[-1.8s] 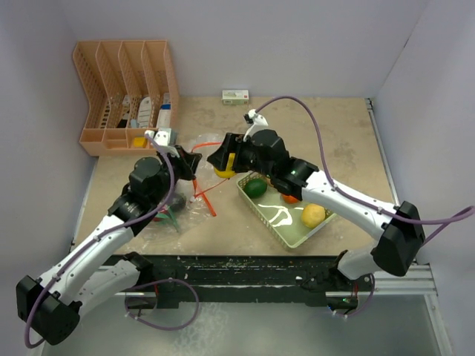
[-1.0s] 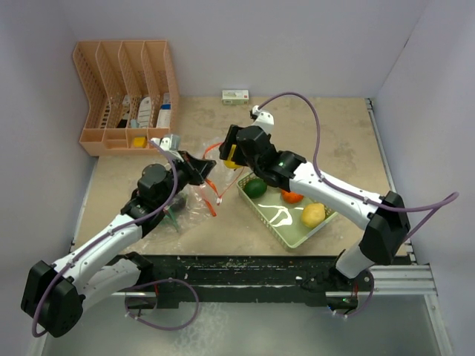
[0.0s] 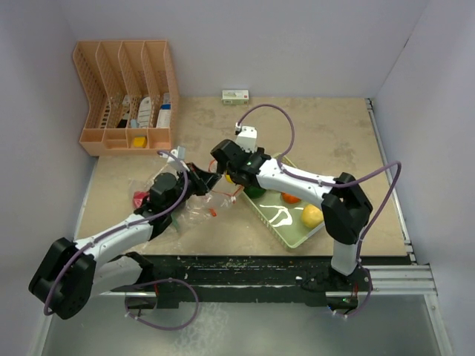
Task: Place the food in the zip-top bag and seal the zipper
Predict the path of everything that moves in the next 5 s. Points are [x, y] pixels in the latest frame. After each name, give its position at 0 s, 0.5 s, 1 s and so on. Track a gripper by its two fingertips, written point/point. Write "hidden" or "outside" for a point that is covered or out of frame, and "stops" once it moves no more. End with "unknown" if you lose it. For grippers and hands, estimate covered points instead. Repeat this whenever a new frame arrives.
clear zip-top bag with orange zipper: [216, 187] [219, 185] [220, 182] [220, 182] [221, 181] [221, 177] [222, 148] [213, 147] [206, 156] [209, 172] [211, 175]
yellow apple: [234, 173] [235, 175] [234, 176] [234, 176] [234, 175] [232, 173] [221, 149] [207, 150] [198, 158] [206, 173] [209, 172]
robot's left gripper: [220, 173]/[220, 173] [221, 176]/[221, 176] [221, 175]/[221, 175] [221, 174]/[221, 174] [222, 171]/[222, 171] [223, 171]/[223, 171] [209, 152]/[209, 152] [184, 151]/[184, 151] [174, 158]/[174, 158] [193, 164]/[193, 164] [198, 163]/[198, 163]
robot's right gripper: [226, 165]/[251, 168] [222, 164]/[249, 164] [237, 178]/[259, 177] [232, 186]/[249, 184] [233, 190]/[246, 190] [244, 188]/[244, 188] [244, 148]/[245, 148] [247, 154]/[247, 154] [238, 161]/[238, 161] [227, 165]/[227, 165] [243, 155]/[269, 154]

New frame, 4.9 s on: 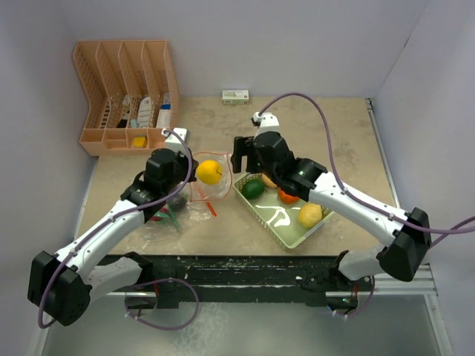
clear zip-top bag with orange zipper: [212, 175] [211, 174] [211, 174] [211, 177] [211, 177] [213, 173] [216, 167] [219, 175] [220, 177] [219, 174] [218, 164]
yellow apple: [209, 172] [208, 170] [207, 170] [207, 172] [208, 172] [207, 168] [209, 165] [212, 170] [212, 171] [211, 168] [211, 162]
peach: [272, 177] [272, 177] [273, 176] [255, 166] [221, 166] [227, 169] [230, 166] [231, 176] [230, 178] [225, 175] [220, 165]
green avocado: [253, 189] [253, 189] [253, 191] [256, 188] [261, 189] [266, 193] stops
robot's left gripper: [197, 162]/[197, 162] [197, 162]/[197, 162] [196, 161]/[196, 161] [196, 162]/[196, 162] [199, 162]/[199, 162] [203, 161]/[203, 161] [208, 160]/[208, 160] stops
robot's right gripper: [233, 158]/[257, 154] [260, 171]/[284, 173] [264, 180]/[286, 181] [260, 163]/[282, 163] [209, 180]/[223, 168] [216, 172]/[237, 166] [218, 164]/[244, 158] [222, 162]/[247, 153] [241, 190]/[254, 186] [231, 187]/[244, 184] [239, 174]/[239, 174]

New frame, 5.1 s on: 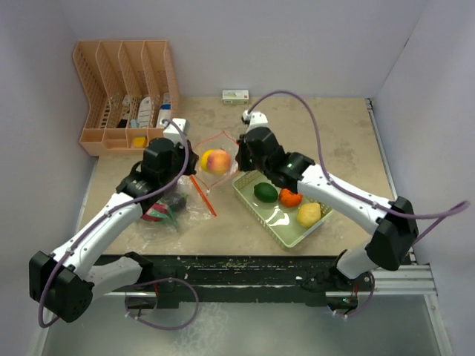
clear zip-top bag with orange zipper: [217, 160] [206, 147] [206, 161] [204, 164] stops
yellow apple: [212, 160] [209, 148] [211, 168] [206, 171] [201, 173] [200, 173] stops
peach: [218, 162] [207, 156] [206, 173] [203, 176] [200, 179] stops
green avocado: [266, 192] [266, 192] [266, 192] [266, 192] [266, 192] [266, 190] [267, 188] [267, 185] [211, 153] [206, 161] [209, 162]
robot's left gripper: [197, 156]/[197, 156] [188, 143]/[188, 143] [188, 156]/[188, 156] [169, 157]/[169, 157] [180, 161]/[180, 161] [182, 159]/[182, 159] [183, 160]/[183, 160] stops
robot's right gripper: [238, 156]/[238, 156] [224, 144]/[224, 144] [221, 156]/[221, 156] [231, 157]/[240, 155] [238, 166]/[263, 160] [251, 194]/[275, 189] [251, 191]/[269, 187] [256, 180]/[274, 176] [203, 155]/[218, 147] [198, 161]/[215, 155] [210, 147]/[235, 139]

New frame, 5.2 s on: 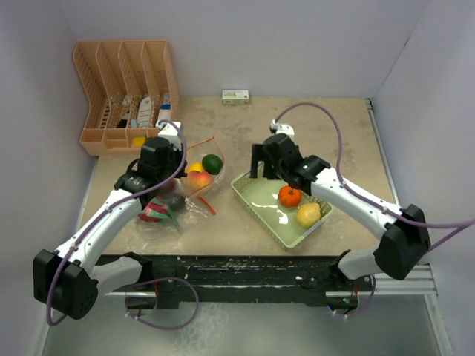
clear zip-top bag with orange zipper: [203, 168] [205, 169] [205, 169] [205, 169] [205, 170] [206, 172] [208, 174] stops
green avocado: [212, 164] [215, 168] [217, 170] [217, 169] [217, 170] [218, 170] [219, 171] [220, 173] [220, 174] [220, 174] hidden
small orange pumpkin: [289, 197] [288, 195] [287, 194] hidden [212, 157] [214, 166] [216, 174] [218, 180] stops
yellow pear: [309, 215] [309, 215] [309, 215] [309, 215] [309, 215] [309, 215] [309, 215] [308, 216] [305, 219] [298, 218] [263, 195]
robot's right gripper: [252, 171]/[278, 170] [274, 194]/[300, 196] [282, 194]/[298, 195] [231, 174]/[252, 170] [194, 166]/[214, 159] [210, 157]/[237, 150] [284, 199]/[311, 205] [300, 203]/[326, 213] [294, 207]/[319, 216] [294, 211]/[310, 217] [269, 166]/[286, 170]

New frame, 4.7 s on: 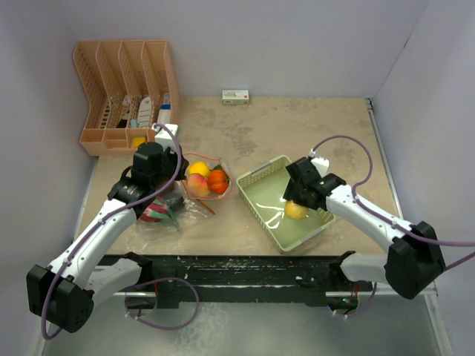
clear zip-top bag with orange zipper: [208, 177] [207, 177] [206, 176] [206, 174] [206, 174] [207, 174] [207, 174] [205, 169] [199, 155] [203, 167] [206, 167]
yellow apple: [199, 171] [198, 171] [198, 171] [197, 169] [198, 168] [198, 168] [198, 168] [198, 167] hidden [209, 167] hidden
green avocado: [220, 174] hidden hidden hidden hidden hidden [219, 170] hidden [206, 156] hidden hidden
small orange pumpkin: [218, 182] [217, 183] [217, 183] [215, 179] [214, 178] [217, 179] [217, 176] [213, 168] [195, 146] [208, 154] hidden
yellow pear: [296, 208] [234, 183] [212, 180] [204, 176] [199, 183] [203, 185] [203, 185] [202, 180] [195, 172] [198, 183] [197, 180]
robot's left gripper: [187, 162]/[187, 162] [187, 162]/[187, 162] [188, 162]/[188, 162] [190, 160]/[190, 160] [192, 160]/[192, 160] [191, 159]/[191, 159] [191, 159]/[191, 159] [190, 153]/[190, 153] [191, 146]/[191, 146] [200, 159]/[200, 159] [188, 153]/[192, 155]
robot's right gripper: [290, 197]/[306, 202] [221, 159]/[239, 159] [198, 169]/[216, 168] [199, 151]/[218, 152] [192, 150]/[220, 148] [215, 177]/[238, 174] [221, 192]/[232, 191] [222, 166]/[222, 166] [215, 149]/[216, 149] [209, 169]/[209, 169] [216, 160]/[216, 160]

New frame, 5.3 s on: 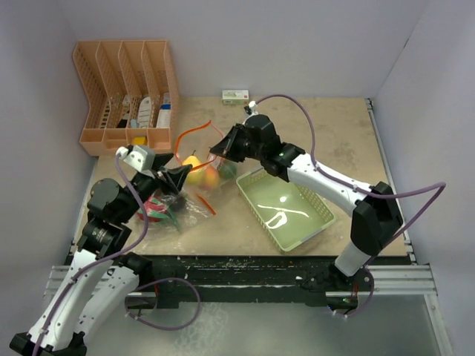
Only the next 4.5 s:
clear zip-top bag with orange zipper: [206, 159] [202, 154] [199, 151] [201, 148] [204, 161] [206, 172] [201, 181] [193, 195] [190, 203] [190, 207]
yellow apple: hidden [183, 170] [183, 168] hidden hidden [194, 189] [187, 200] [178, 218] [174, 226] [173, 227]
peach: [208, 177] [204, 173] [201, 170] [208, 166] [204, 177] [200, 187] [195, 194] [187, 207] [184, 215] [183, 218]
green avocado: [227, 169] [223, 166] [220, 162] [228, 156] [223, 175] [220, 190] [213, 202] [202, 220] [197, 229] [195, 232]
small orange pumpkin: hidden hidden hidden hidden hidden [218, 175] [212, 186] [203, 202] [202, 211] [202, 213]
yellow pear: [193, 170] [188, 163] [185, 159] [188, 156] [196, 160] [202, 165] [200, 174] [194, 188] [193, 195] [194, 196]
robot's left gripper: [174, 153]/[191, 164] [169, 172]/[192, 183] [173, 171]/[187, 177] [181, 165]/[182, 166] [184, 159]/[184, 159] [185, 168]/[185, 168] [187, 170]/[187, 170] [181, 175]/[181, 175] [180, 184]/[180, 184] [178, 186]/[178, 186]
robot's right gripper: [211, 151]/[211, 151] [206, 145]/[206, 145] [205, 140]/[205, 140] [205, 136]/[205, 136] [214, 155]/[214, 155] [224, 154]/[229, 156] [227, 151]/[238, 144] [215, 162]/[213, 146] [213, 188]/[201, 169] [179, 185]/[173, 173]

